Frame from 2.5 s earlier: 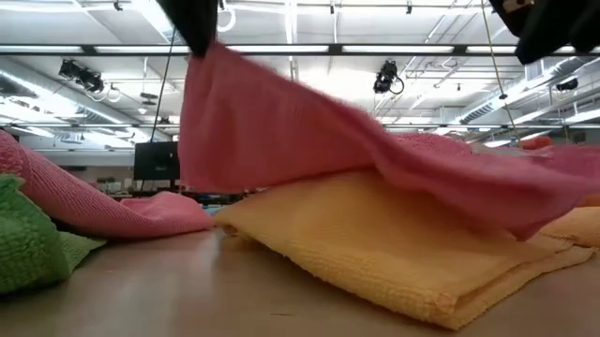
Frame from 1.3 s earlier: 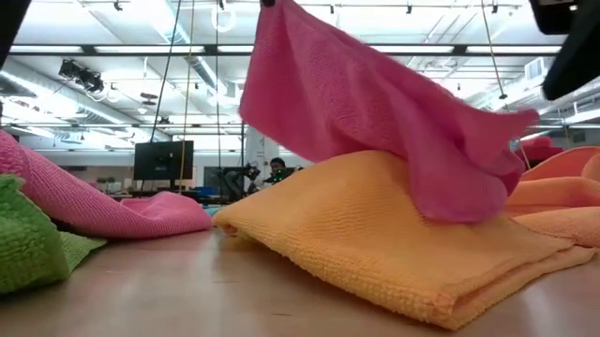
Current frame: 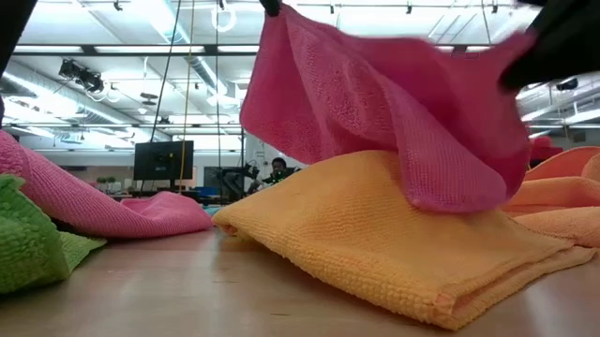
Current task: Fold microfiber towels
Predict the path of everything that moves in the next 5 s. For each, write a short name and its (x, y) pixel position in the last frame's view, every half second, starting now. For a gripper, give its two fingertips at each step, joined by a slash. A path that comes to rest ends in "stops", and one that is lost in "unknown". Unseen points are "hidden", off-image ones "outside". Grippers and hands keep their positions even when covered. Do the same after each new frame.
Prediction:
pink microfiber towel: (389, 114) (379, 119) (371, 129) (375, 152) (373, 152) (366, 150) (361, 153) (363, 154) (376, 153) (389, 152) (387, 159)
yellow microfiber towel: (398, 236) (398, 236) (398, 236) (398, 239) (398, 238) (396, 237) (390, 235) (386, 234) stops
robot's left gripper: (275, 16)/(274, 16) (270, 8)/(270, 8) (270, 8)/(269, 7) (238, 75)/(238, 75) (236, 59)/(234, 59) (239, 62)/(238, 62) (239, 62)/(237, 62) (238, 62)/(238, 62) (238, 62)/(238, 62) (233, 55)/(232, 55) (219, 49)/(217, 48)
robot's right gripper: (506, 77)/(503, 76) (575, 110)/(571, 109) (486, 167)/(470, 160) (523, 187)/(479, 174) outside/(508, 84) (442, 203)/(412, 176) (426, 224)/(402, 199) (419, 231)/(411, 224) (473, 191)/(472, 191) (584, 252)/(583, 251) outside

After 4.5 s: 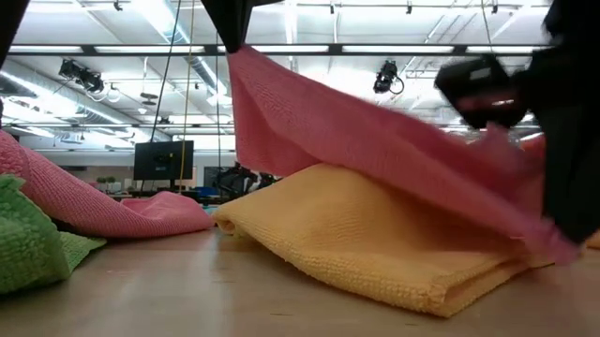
pink microfiber towel: (389, 152) (387, 159) (385, 166) (384, 170) (384, 170) (384, 171) (382, 171) (388, 171) (399, 170) stops
robot's left gripper: (233, 55)/(232, 55) (219, 49)/(217, 48) (218, 50)/(216, 49) (220, 52)/(216, 51) (220, 52)/(216, 51) (219, 52)/(215, 50) (214, 50)/(210, 48) stops
robot's right gripper: (584, 252)/(583, 251) outside (524, 200)/(472, 189) (531, 240)/(523, 237) (576, 216)/(569, 215) (516, 245)/(497, 238) (520, 227)/(502, 219) (565, 275)/(517, 254) outside/(579, 264) outside/(574, 269) outside/(571, 267)

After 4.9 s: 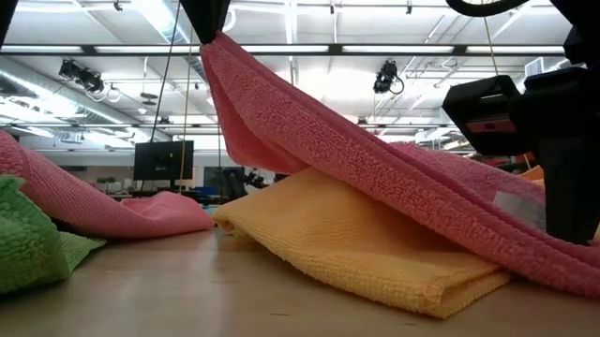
pink microfiber towel: (399, 174) (399, 176) (401, 177) (401, 176) (400, 174) (399, 172) (401, 154) (395, 121) (375, 97) (323, 112) (337, 176)
robot's left gripper: (211, 46)/(209, 45) (211, 46)/(210, 45) (211, 46)/(210, 45) (210, 47)/(208, 46) (211, 47)/(208, 45) (212, 47)/(208, 45) (211, 43)/(206, 41) (206, 39)/(203, 37) outside outside (165, 89)/(161, 88)
robot's right gripper: outside/(570, 270) outside/(520, 243) outside/(537, 195) outside/(540, 227) outside/(554, 258) (589, 292)/(582, 290) (597, 201)/(595, 201) outside outside outside (491, 55)/(488, 57)

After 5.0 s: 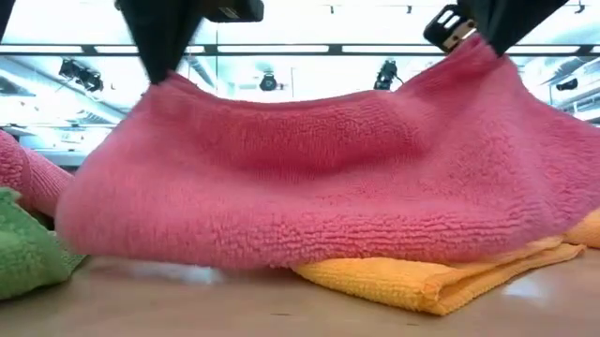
pink microfiber towel: (337, 176) (333, 203) (328, 206) (332, 208) (332, 208) (330, 208) (314, 204) (335, 211) (364, 201) (360, 205) (356, 209)
yellow microfiber towel: (391, 237) (391, 237) (391, 237) (391, 237) (391, 237) (391, 237) (373, 227) (389, 227) (394, 228) stops
robot's left gripper: (165, 89)/(161, 88) (186, 145)/(177, 152) (159, 154)/(134, 162) (215, 168)/(180, 180) (216, 173)/(190, 182) (194, 143)/(168, 147) (207, 106)/(185, 105) (207, 128)/(184, 131) (210, 169)/(193, 174) (187, 218)/(161, 226) (199, 231)/(178, 232)
robot's right gripper: (491, 55)/(488, 57) (466, 121)/(465, 122) (458, 128)/(456, 129) (489, 123)/(471, 132) (518, 87)/(477, 102) outside/(594, 263) (495, 258)/(472, 248) (483, 173)/(466, 172) (587, 133)/(545, 140) (521, 152)/(502, 147) (525, 139)/(501, 139)

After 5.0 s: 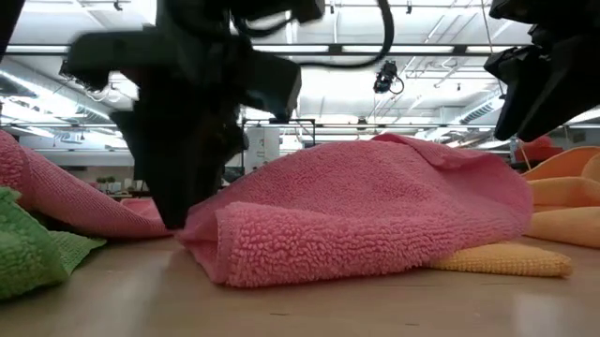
pink microfiber towel: (356, 209) (356, 209) (309, 198) (281, 195) (278, 197) (278, 200) (293, 200) (328, 189) (368, 180) (377, 198) (382, 198)
robot's left gripper: (199, 231)/(178, 232) (198, 235)/(184, 231) (149, 161)/(147, 159) (127, 137)/(125, 134) (131, 139)/(128, 137) (132, 144)/(125, 138) (181, 127)/(179, 124) (267, 94)/(267, 90) (302, 109)/(302, 108) (303, 158)/(304, 157) (310, 169)/(318, 157)
robot's right gripper: (525, 139)/(501, 139) (522, 136)/(498, 136) (505, 112)/(480, 115) (516, 154)/(469, 154) (385, 138)/(376, 133) (406, 108)/(400, 108) (443, 77)/(418, 86) (531, 18)/(475, 45) (524, 25)/(475, 49) (516, 38)/(466, 58) (511, 39)/(463, 59)

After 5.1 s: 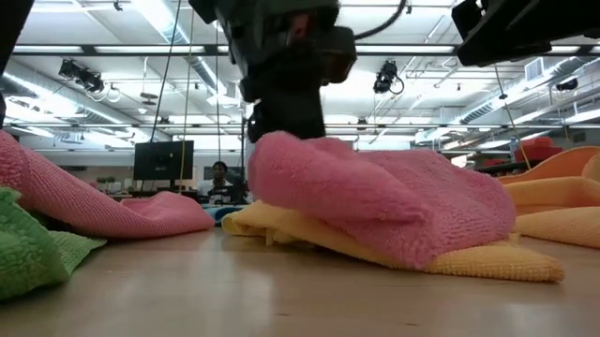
pink microfiber towel: (382, 198) (386, 198) (386, 199) (385, 200) (385, 201) (391, 196) (396, 194) (398, 200) (398, 198) (399, 193) (399, 193)
robot's left gripper: (314, 175)/(322, 163) (318, 176)/(325, 165) (318, 176)/(325, 165) (317, 176)/(324, 165) (318, 175)/(324, 165) (318, 175)/(324, 165) (318, 174)/(325, 162) (318, 170)/(325, 156) (321, 167)/(326, 152) (340, 128)/(344, 105) (282, 136)/(273, 115)
robot's right gripper: (512, 39)/(463, 59) (479, 122)/(434, 115) (366, 157)/(343, 114) (281, 202)/(271, 136) (286, 194)/(282, 165) (313, 134)/(310, 124) (398, 157)/(393, 149) (436, 181)/(431, 173) (453, 193)/(447, 185) stops

